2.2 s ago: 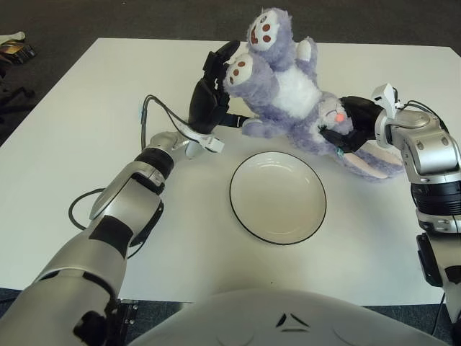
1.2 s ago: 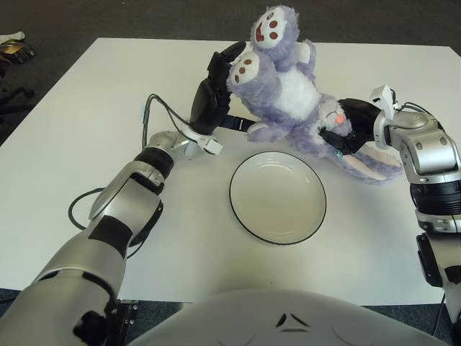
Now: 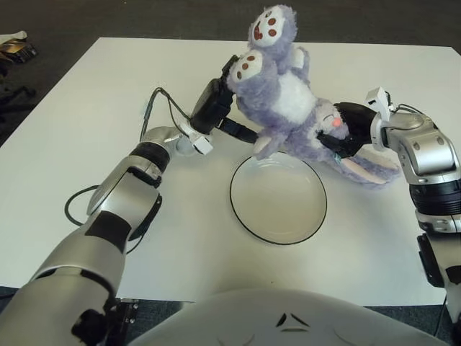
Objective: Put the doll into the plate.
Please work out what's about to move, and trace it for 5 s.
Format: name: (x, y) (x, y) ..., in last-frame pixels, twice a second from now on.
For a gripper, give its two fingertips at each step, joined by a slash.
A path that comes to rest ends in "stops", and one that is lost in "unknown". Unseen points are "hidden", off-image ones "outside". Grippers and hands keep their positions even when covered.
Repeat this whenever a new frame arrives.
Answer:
purple plush rabbit doll: (300, 105) (301, 107) (302, 107) (303, 109) (306, 110) (307, 109) (308, 107) (308, 107) (307, 108) (308, 111) (309, 111)
left gripper: (264, 141)/(257, 53) (265, 138)/(270, 63) (265, 138)/(272, 63) (265, 140)/(276, 65) (268, 143)/(286, 69) (267, 143)/(288, 69) (267, 136)/(290, 70) (273, 126)/(297, 76) (273, 123)/(293, 81) (275, 120)/(294, 84) (277, 119)/(292, 82)

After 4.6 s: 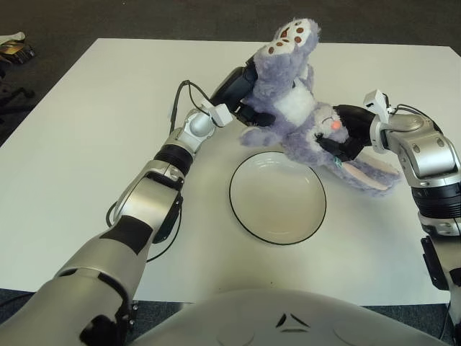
purple plush rabbit doll: (308, 111) (310, 111) (310, 110) (308, 108) (306, 107) (306, 107) (310, 104) (322, 101) (325, 118) (317, 143) (317, 143)
left gripper: (275, 120)/(295, 85) (277, 119)/(292, 81) (279, 118)/(292, 79) (279, 114)/(293, 79) (277, 112)/(292, 80) (276, 111)/(290, 82) (277, 109)/(290, 82) (277, 108)/(289, 82) (275, 111)/(283, 82) (275, 116)/(279, 81) (275, 117)/(279, 81)
right gripper: (316, 138)/(325, 110) (317, 138)/(326, 110) (318, 137)/(327, 109) (319, 136)/(328, 107) (320, 136)/(329, 106) (323, 136)/(331, 106) (336, 130)/(340, 99) (364, 117)/(358, 88) (389, 96)/(359, 77) (402, 77)/(345, 66) (403, 69)/(348, 61)

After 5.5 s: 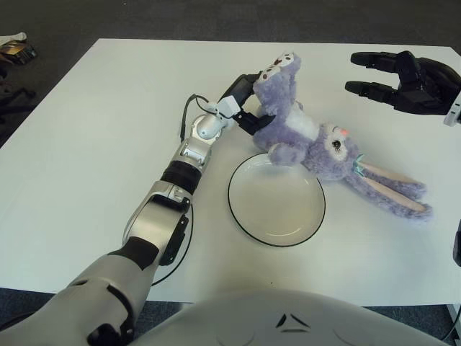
purple plush rabbit doll: (317, 143) (317, 143) (319, 145) (320, 147) (321, 148) (323, 149) (326, 148) (328, 147) (329, 146) (331, 146) (334, 147)
left gripper: (275, 117)/(279, 81) (275, 117)/(280, 81) (272, 126)/(281, 84) (267, 136)/(281, 88) (258, 145)/(277, 98) (249, 153)/(278, 103) (253, 155)/(284, 105) (265, 154)/(289, 104) (275, 153)/(291, 101) (281, 151)/(293, 102) (286, 149)/(295, 102)
right gripper: (401, 53)/(351, 58) (379, 68)/(353, 68) (373, 81)/(355, 76) (368, 91)/(356, 82) (367, 90)/(355, 79) (367, 93)/(355, 80) (367, 95)/(356, 83) (367, 98)/(356, 85) (367, 100)/(355, 88) stops

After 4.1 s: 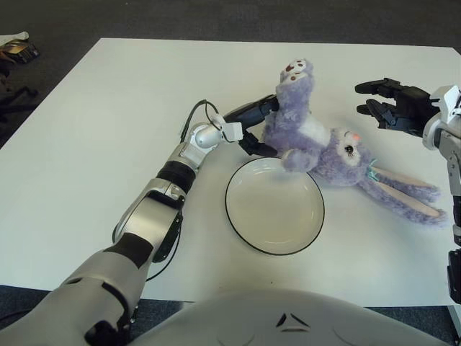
purple plush rabbit doll: (329, 146) (332, 146) (334, 147) (337, 148) (339, 151) (341, 153) (341, 154) (340, 154) (339, 154) (336, 151) (331, 146)
left gripper: (277, 153)/(291, 101) (282, 151)/(293, 102) (287, 148)/(296, 102) (292, 147)/(298, 103) (294, 148)/(302, 105) (294, 149)/(304, 107) (292, 148)/(304, 107) (291, 145)/(301, 107) (290, 143)/(298, 107) (286, 139)/(294, 103) (282, 130)/(289, 95)
right gripper: (367, 101)/(355, 89) (367, 102)/(355, 90) (368, 103)/(355, 91) (368, 104)/(355, 92) (368, 104)/(355, 92) (369, 104)/(356, 93) (371, 104)/(357, 93) (373, 104)/(360, 92) stops

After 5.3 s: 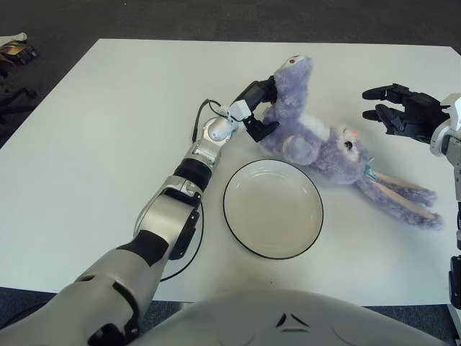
left gripper: (278, 123)/(286, 90) (273, 116)/(283, 85) (269, 108)/(279, 80) (264, 101)/(275, 76) (258, 100)/(269, 79) (249, 106)/(257, 89) (242, 104)/(246, 90) (231, 102)/(233, 90) (225, 105)/(226, 94) (223, 107)/(224, 96) (220, 106)/(220, 94)
right gripper: (376, 106)/(362, 95) (376, 107)/(362, 96) (376, 108)/(362, 98) (373, 109)/(360, 98) (356, 113)/(352, 93) (345, 119)/(348, 88) (340, 124)/(345, 87) (334, 130)/(339, 90) (326, 142)/(326, 103) (320, 154)/(315, 115) (317, 162)/(311, 124)

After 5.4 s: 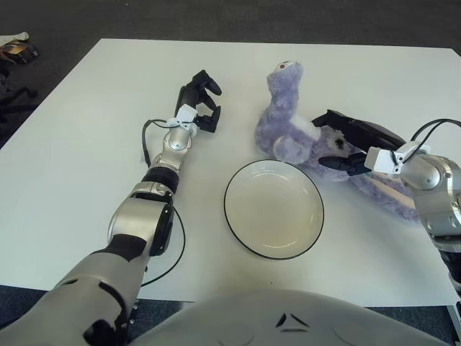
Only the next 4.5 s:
purple plush rabbit doll: (320, 143) (320, 142) (320, 141) (319, 143) (318, 145) (318, 145) (322, 145) (328, 144) (334, 145) (337, 146)
right gripper: (318, 161)/(312, 123) (319, 158)/(313, 123) (319, 157)/(314, 124) (317, 161)/(312, 127) (313, 164)/(309, 130) (312, 169)/(310, 132) (316, 170)/(315, 131) (321, 168)/(323, 129) (329, 167)/(330, 130) (332, 168)/(334, 131)

